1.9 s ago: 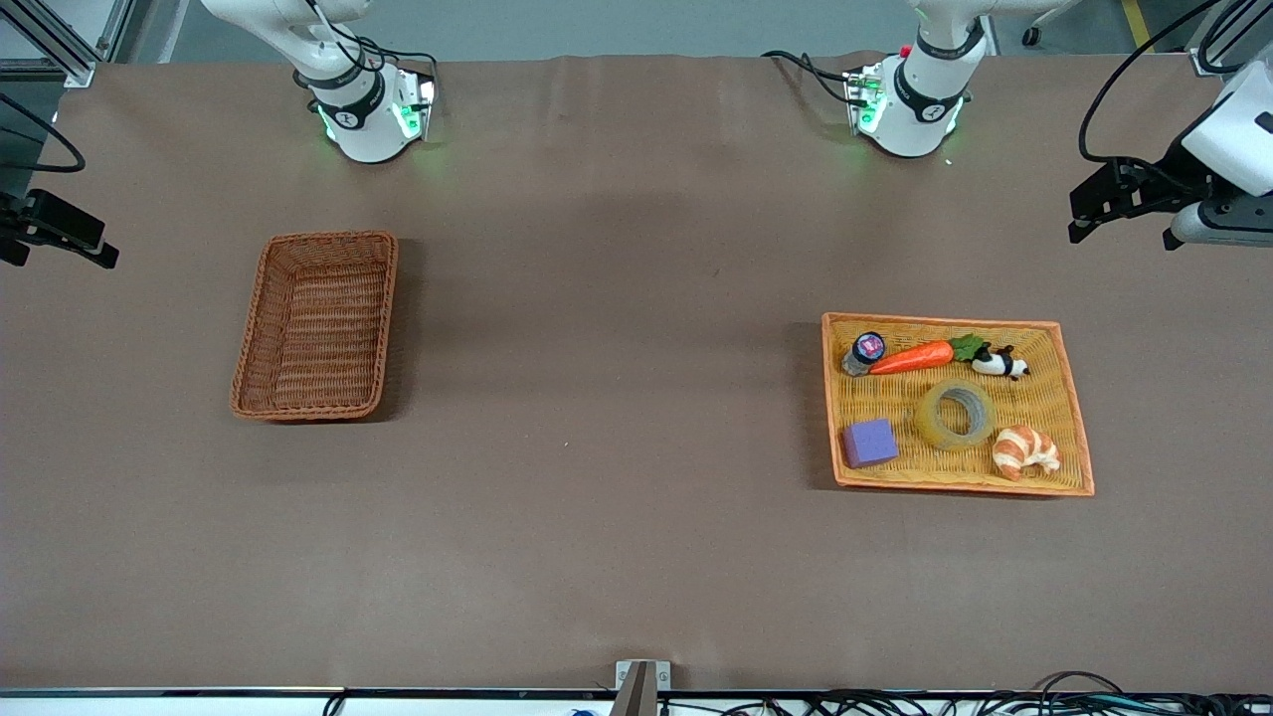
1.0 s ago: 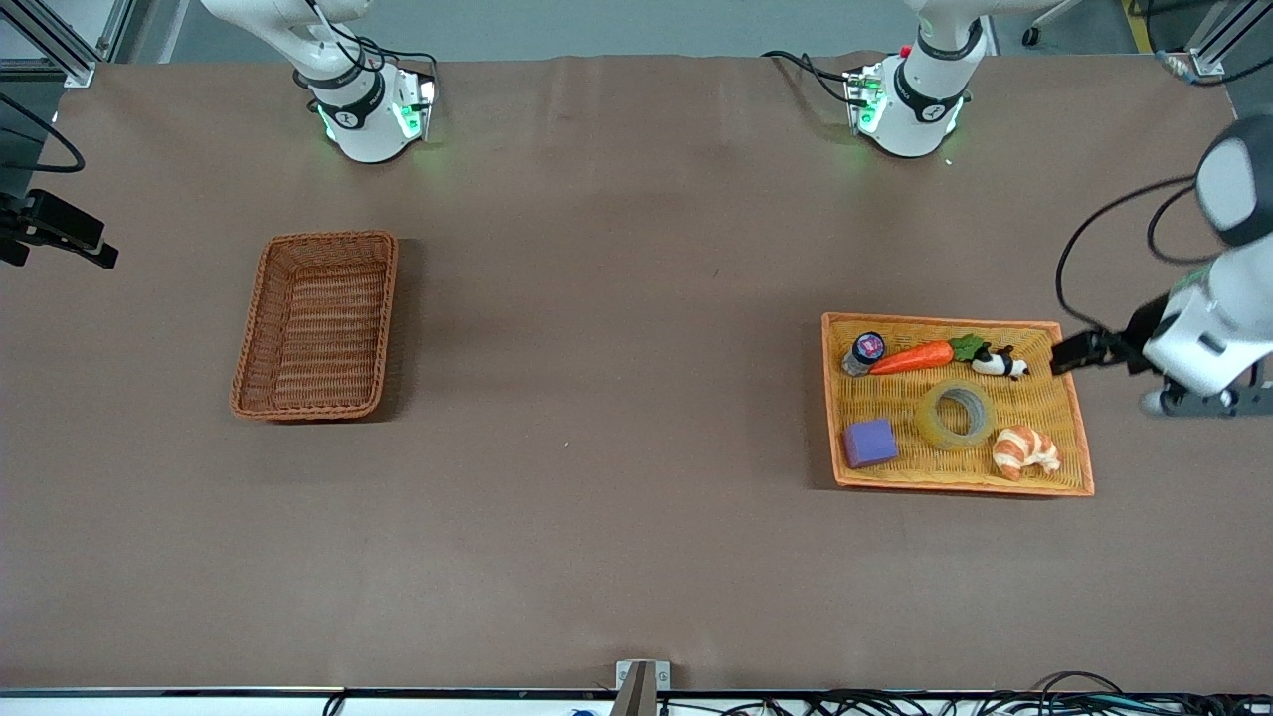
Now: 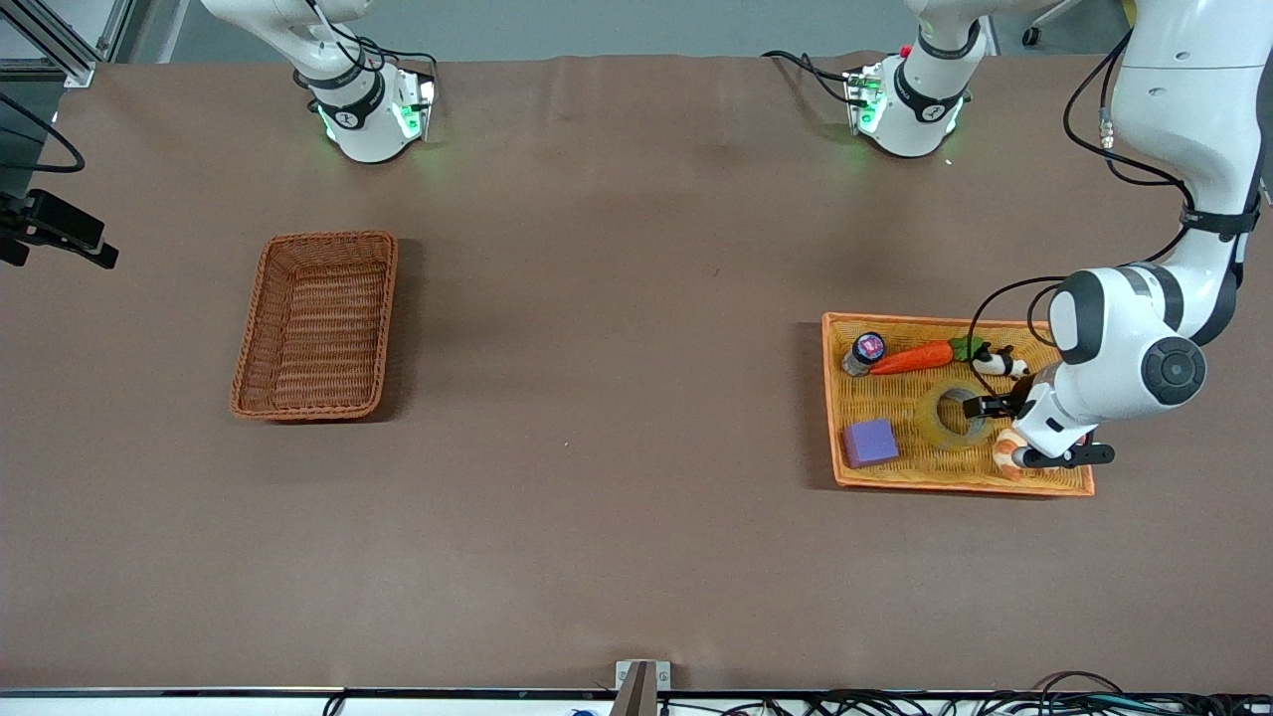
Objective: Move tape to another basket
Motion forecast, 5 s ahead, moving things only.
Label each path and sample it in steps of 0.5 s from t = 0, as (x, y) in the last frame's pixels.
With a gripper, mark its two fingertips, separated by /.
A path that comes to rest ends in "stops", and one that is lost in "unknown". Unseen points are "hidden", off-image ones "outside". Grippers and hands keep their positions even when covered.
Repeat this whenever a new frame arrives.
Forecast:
yellowish tape roll: (955, 416) (957, 415) (936, 407) (788, 381) (656, 364) (590, 353) (575, 346) stops
robot's left gripper: (970, 413)/(1011, 410) (980, 414)/(993, 413) (989, 400)/(1002, 399) (836, 373)/(849, 370) (670, 351)/(682, 347) (596, 335)/(607, 331) (578, 344)/(609, 335) (728, 437)/(789, 417) (952, 415)/(1028, 396) (1088, 354)/(1173, 335) (1098, 270)/(1191, 257)
robot's right gripper: (29, 258)/(111, 260) (29, 258)/(111, 260) (29, 258)/(111, 260) (29, 258)/(111, 260) (29, 258)/(111, 260) (28, 256)/(110, 259) (82, 272)/(161, 269) (272, 349)/(344, 336) (444, 364)/(504, 355) (505, 370)/(557, 360) (517, 365)/(567, 353)

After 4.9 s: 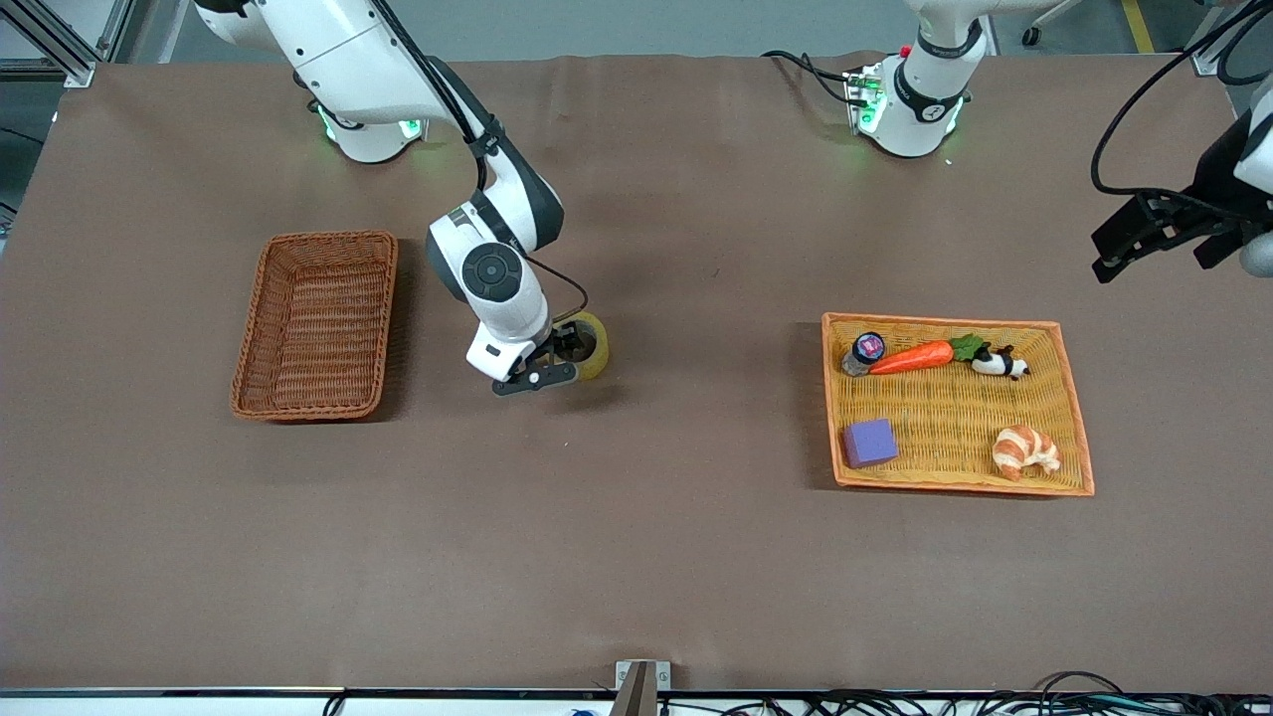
yellowish tape roll: (575, 346) (575, 346) (559, 351) (420, 338) (299, 328) (280, 325) (306, 325) (321, 323) (329, 328) stops
robot's left gripper: (1101, 278)/(1195, 264) (1094, 261)/(1184, 247) (1104, 245)/(1190, 230) (1108, 246)/(1194, 230) (1100, 245)/(1187, 231) stops
robot's right gripper: (516, 365)/(566, 354) (523, 366)/(564, 356) (538, 361)/(549, 359) (434, 349)/(448, 348) (235, 340)/(248, 336) (253, 342)/(264, 337) (279, 344)/(290, 340) (296, 338)/(307, 334) (286, 341)/(316, 330) (206, 350)/(262, 333) (106, 343)/(178, 344)

